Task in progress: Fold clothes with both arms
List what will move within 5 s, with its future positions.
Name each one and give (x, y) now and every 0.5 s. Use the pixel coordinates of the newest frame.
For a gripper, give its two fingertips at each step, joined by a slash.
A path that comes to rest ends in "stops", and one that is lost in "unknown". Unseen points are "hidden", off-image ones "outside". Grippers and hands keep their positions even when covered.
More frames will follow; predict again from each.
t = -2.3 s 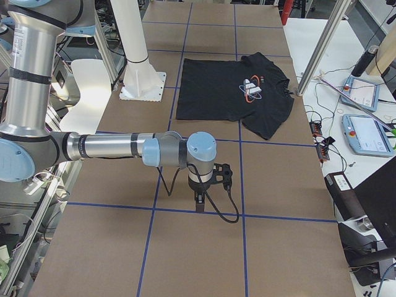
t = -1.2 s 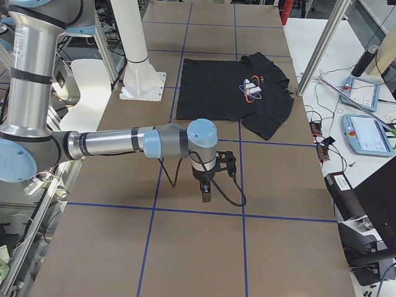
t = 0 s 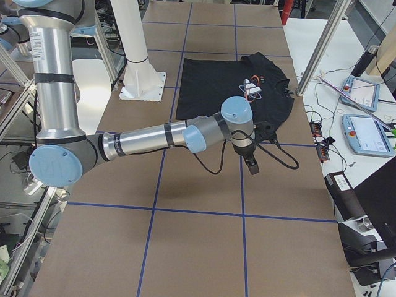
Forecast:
robot's left gripper: outside outside outside/(240, 4) stops
robot's right gripper: (244, 153)/(253, 171) (253, 127)/(260, 143) (261, 112)/(267, 126) (266, 122)/(271, 136) (264, 125)/(269, 138) (264, 128)/(268, 139) (265, 131)/(268, 141) (265, 134)/(267, 140) (267, 137)/(267, 137) (270, 124)/(270, 124) (268, 98)/(268, 98)

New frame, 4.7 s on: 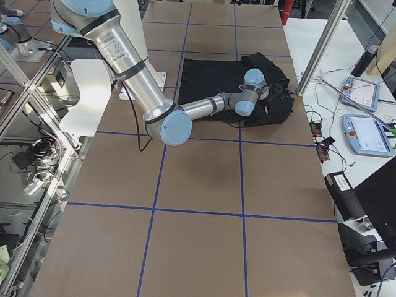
robot's left gripper: (248, 1)/(239, 6) (248, 1)/(239, 6) (248, 1)/(239, 6) (248, 2)/(240, 6) (255, 5)/(249, 10) (263, 23)/(259, 29) (265, 40)/(263, 47) (264, 46)/(262, 53) (261, 51)/(260, 55) stops
robot's right gripper: (269, 110)/(269, 110) (267, 91)/(267, 91) (262, 89)/(262, 89) (261, 85)/(260, 90) (263, 82)/(262, 93) (261, 92)/(262, 104) (254, 105)/(257, 119) stops

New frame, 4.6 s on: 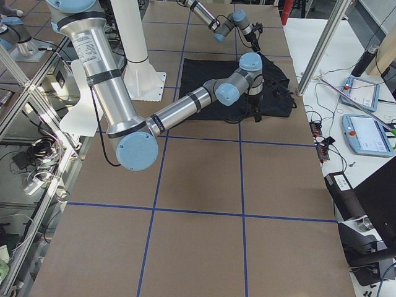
robot's left gripper: (259, 51)/(259, 55) (259, 52)/(258, 54) (258, 52)/(258, 54) (259, 53)/(259, 53) (262, 50)/(262, 50) (259, 55)/(259, 55) (258, 67)/(258, 67) (258, 68)/(258, 69) (250, 55)/(249, 60) (236, 50)/(234, 52) (217, 48)/(214, 49)
robot's right gripper: (253, 107)/(257, 121) (253, 107)/(257, 121) (253, 107)/(257, 121) (253, 107)/(257, 121) (253, 107)/(257, 121) (253, 106)/(257, 121) (253, 106)/(257, 120) (253, 106)/(257, 120) (251, 102)/(254, 116) (237, 90)/(238, 104) (213, 88)/(212, 102)

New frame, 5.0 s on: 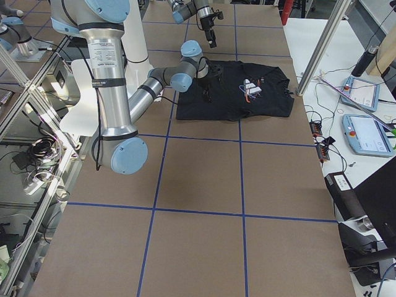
robot's left gripper: (216, 48)/(213, 49) (200, 51)/(198, 54) (193, 54)/(190, 58) (190, 57)/(188, 61) (189, 59)/(187, 62) (187, 60)/(186, 63) stops
robot's right gripper: (211, 88)/(211, 102) (193, 94)/(192, 107) (189, 97)/(187, 110) (189, 97)/(187, 109) (189, 96)/(187, 109) (189, 96)/(187, 109) (189, 96)/(187, 109) (189, 97)/(187, 110) (188, 101)/(185, 114) (183, 103)/(180, 116) (180, 112)/(177, 123)

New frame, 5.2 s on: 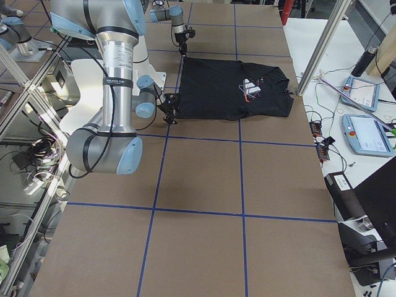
black printed T-shirt: (233, 90) (233, 90) (233, 90) (233, 90) (233, 90) (233, 90) (233, 90) (233, 89) (230, 89) (220, 86) (210, 84)
robot's left gripper: (185, 60)/(185, 60) (185, 60)/(185, 61) (185, 60)/(185, 61) (185, 60)/(185, 61) (185, 60)/(185, 61) (185, 61)/(185, 61) (185, 61)/(185, 61) (185, 61)/(185, 61) (183, 56)/(183, 56) (174, 41)/(174, 41) (166, 34)/(166, 34)
robot's right gripper: (179, 113)/(176, 123) (176, 113)/(174, 121) (175, 115)/(174, 119) (175, 115)/(174, 119) (177, 115)/(176, 119) (179, 115)/(178, 119) (179, 115)/(178, 119) (179, 115)/(179, 116) (180, 106)/(180, 106) (165, 94)/(165, 94) (151, 80)/(151, 81)

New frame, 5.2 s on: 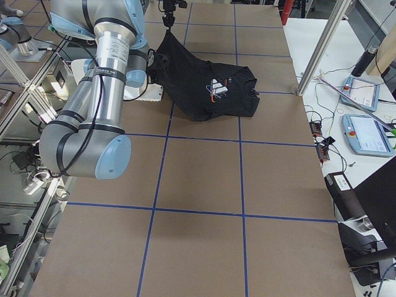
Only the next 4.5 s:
black printed T-shirt: (206, 84) (212, 85) (218, 87) (223, 87) (225, 88) (227, 89) stops
robot's left gripper: (169, 35)/(169, 35) (195, 42)/(195, 42) (213, 36)/(212, 36) (225, 36)/(224, 36) (238, 44)/(238, 44) (244, 52)/(244, 52) (245, 56)/(245, 57) (246, 53)/(244, 58) (238, 45)/(233, 51) (223, 49)/(219, 53)
robot's right gripper: (157, 80)/(157, 81) (185, 89)/(185, 90) (205, 89)/(204, 89) (221, 84)/(221, 84) (233, 90)/(233, 90) (240, 103)/(240, 103) (240, 109)/(240, 109) (241, 105)/(240, 111) (240, 96)/(239, 108) (239, 94)/(238, 106)

